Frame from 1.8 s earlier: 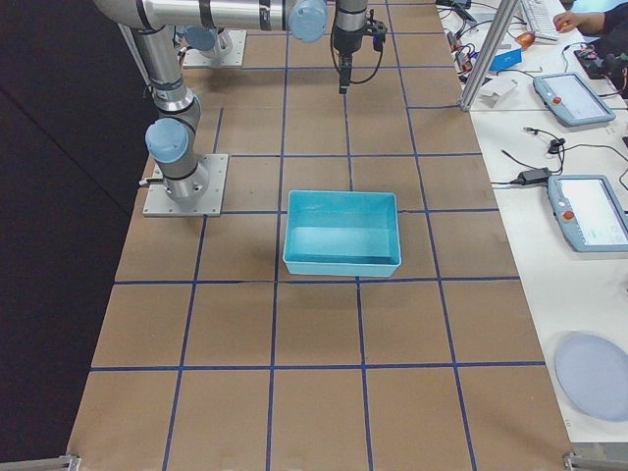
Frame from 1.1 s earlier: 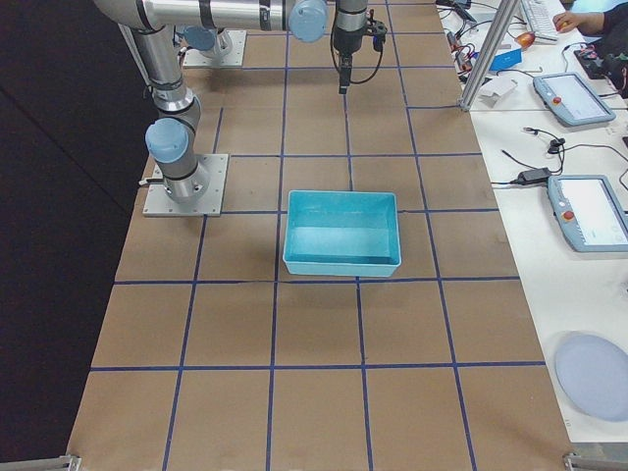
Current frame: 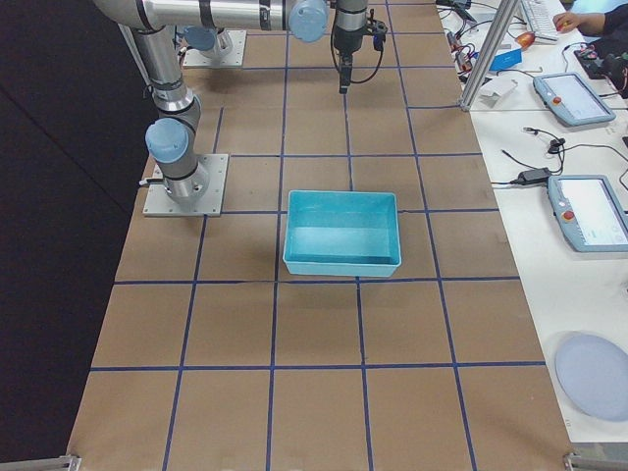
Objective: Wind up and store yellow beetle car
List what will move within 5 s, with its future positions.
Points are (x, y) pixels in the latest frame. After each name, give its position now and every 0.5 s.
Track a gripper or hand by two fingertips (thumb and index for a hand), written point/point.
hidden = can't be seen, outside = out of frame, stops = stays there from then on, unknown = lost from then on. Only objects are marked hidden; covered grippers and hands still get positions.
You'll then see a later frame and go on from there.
robot's left gripper: outside/(333, 9) (342, 7)/(333, 18) (350, 12)/(337, 20) (355, 20)/(340, 26) (357, 30)/(338, 35) (357, 35)/(338, 36) (353, 38)/(334, 39) (349, 41)/(337, 41) (349, 42)/(340, 42) (351, 51)/(341, 51) (354, 57)/(344, 57)

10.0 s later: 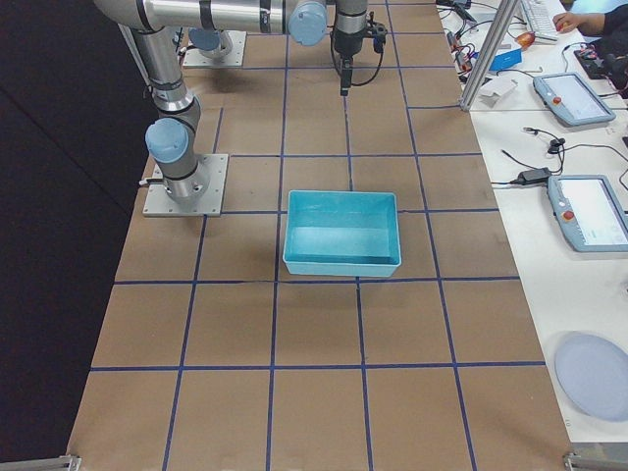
robot's left gripper: (350, 55)/(340, 56) (350, 50)/(341, 51) (350, 49)/(341, 50) (350, 48)/(341, 48) (350, 47)/(341, 47) stops

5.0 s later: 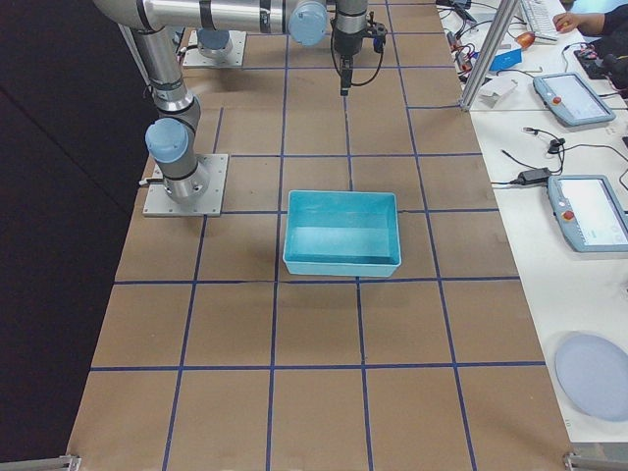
yellow beetle toy car: hidden hidden hidden hidden hidden hidden (353, 116) (355, 133) (358, 160) (361, 188) (361, 191)
robot's left gripper: (349, 42)/(340, 42) (349, 39)/(340, 40) (349, 38)/(340, 39) (349, 37)/(339, 37) (355, 33)/(336, 34) (356, 29)/(337, 31) (359, 20)/(341, 25) (359, 10)/(341, 16) outside/(340, 5) outside outside
robot's right gripper: (343, 75)/(344, 94) (343, 76)/(344, 95) (344, 75)/(345, 95) (344, 75)/(345, 95) (344, 75)/(344, 95) (343, 75)/(344, 95) (343, 75)/(344, 94) (343, 75)/(344, 94) (343, 75)/(343, 95) (342, 77)/(344, 96) (345, 88)/(358, 107)

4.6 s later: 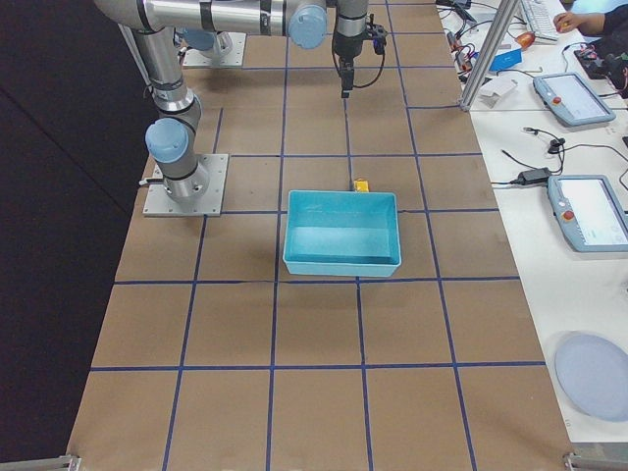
yellow beetle toy car: (361, 191) (361, 191) (361, 191) (361, 191) (361, 191) (361, 191) (362, 191) (366, 191) (374, 181) (381, 171) (375, 177)
human hand: (559, 31)/(554, 24) (562, 25)/(556, 20) (564, 18)/(558, 16) (567, 11)/(560, 12) (569, 14)/(562, 13) (571, 18)/(563, 16) (572, 22)/(565, 20) (578, 26)/(573, 24) (574, 26)/(568, 24) (570, 25)/(562, 24) (570, 23)/(563, 21)
robot's right gripper: (342, 78)/(345, 97) (346, 90)/(361, 108) (348, 107)/(369, 122) (347, 139)/(373, 147) (350, 169)/(377, 172) (348, 184)/(373, 186) (354, 189)/(375, 189) (358, 189)/(371, 189) (373, 168)/(386, 168) (383, 149)/(397, 151) (372, 173)/(383, 180)

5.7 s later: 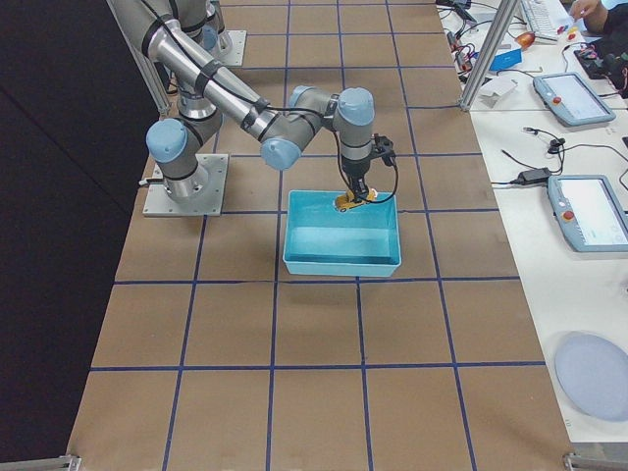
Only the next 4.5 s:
yellow beetle toy car: (354, 200) (343, 217) (333, 233) (330, 236) (328, 239) stops
robot's right gripper: (354, 190)/(359, 201) (345, 206)/(346, 217) (334, 225)/(334, 238) (329, 231)/(330, 244) (337, 219)/(339, 243) (351, 160)/(356, 185) (342, 77)/(348, 98) (336, 61)/(340, 81) stops

